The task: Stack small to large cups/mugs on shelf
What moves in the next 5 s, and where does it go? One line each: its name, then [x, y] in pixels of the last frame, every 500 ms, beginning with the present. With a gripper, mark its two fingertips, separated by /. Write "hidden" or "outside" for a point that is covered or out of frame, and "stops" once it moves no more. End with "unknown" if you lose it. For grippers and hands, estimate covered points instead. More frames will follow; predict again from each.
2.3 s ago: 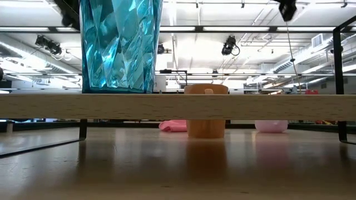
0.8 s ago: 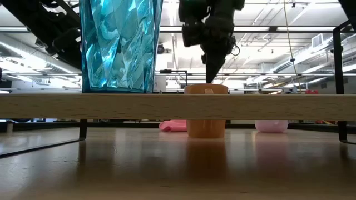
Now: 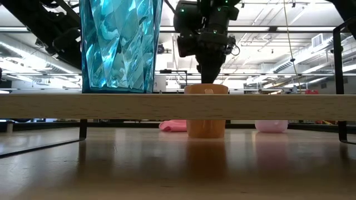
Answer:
orange faceted mug: [206, 111] [206, 111] [207, 111] [206, 99] [202, 77] [207, 25] [229, 6] [263, 11] [244, 19] [250, 34] [251, 37]
robot's right gripper: [201, 94]/[202, 96] [206, 98]/[206, 101] [206, 101]/[206, 103] [203, 101]/[203, 102] [201, 74]/[201, 74] [211, 16]/[211, 16] outside outside [236, 5]/[236, 6] [240, 23]/[240, 23] [242, 37]/[242, 37]

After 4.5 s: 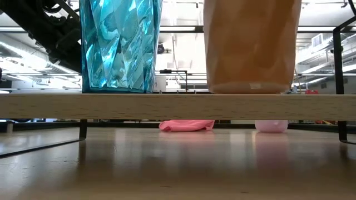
robot's right gripper: [240, 25]/[241, 25] [242, 37]/[242, 37] [241, 35]/[241, 39] [234, 30]/[235, 36] [239, 24]/[240, 31] [247, 12]/[248, 16] [253, 42]/[256, 43] [283, 81]/[285, 81] [281, 101]/[283, 101] [273, 101]/[276, 101] [273, 105]/[276, 105]

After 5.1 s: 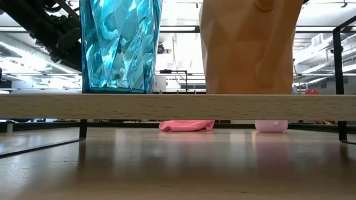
pink plastic cup: [271, 117] [271, 117] [271, 117] [271, 117] hidden hidden hidden [325, 6] [336, 20] [339, 30] [341, 42]
robot's left gripper: [92, 75]/[94, 74] [92, 75]/[94, 74] [92, 75]/[94, 74] [92, 75]/[94, 74] [92, 75]/[94, 74] [92, 75]/[94, 74] [92, 75]/[94, 74] [92, 75]/[94, 74] [92, 75]/[94, 74] [92, 81]/[94, 81] [92, 82]/[94, 81]
robot's right gripper: [274, 106]/[276, 106] [277, 109]/[279, 109] [282, 115]/[284, 115] [281, 115]/[281, 115] [263, 90]/[263, 90] [259, 37]/[259, 37] outside outside outside outside outside

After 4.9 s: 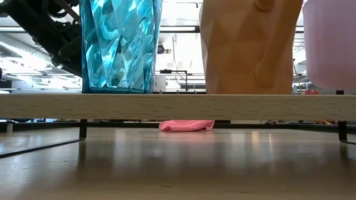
pink plastic cup: [342, 41] [341, 44] [341, 46] [340, 48] [340, 48] [344, 47] [349, 48] stops

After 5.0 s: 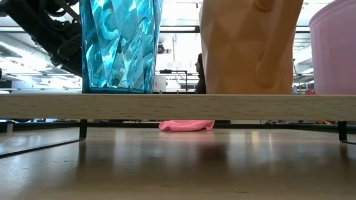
robot's left gripper: [92, 81]/[94, 81] [92, 81]/[94, 81] [92, 81]/[94, 81] [111, 63]/[113, 62] [112, 29]/[115, 26] [96, 35]/[99, 34] [92, 48]/[96, 47] [85, 42]/[88, 40] [85, 56]/[88, 54] [86, 68]/[89, 66] [86, 69]/[89, 67]
robot's right gripper: outside outside outside outside outside outside outside outside outside outside [316, 24]/[311, 27]

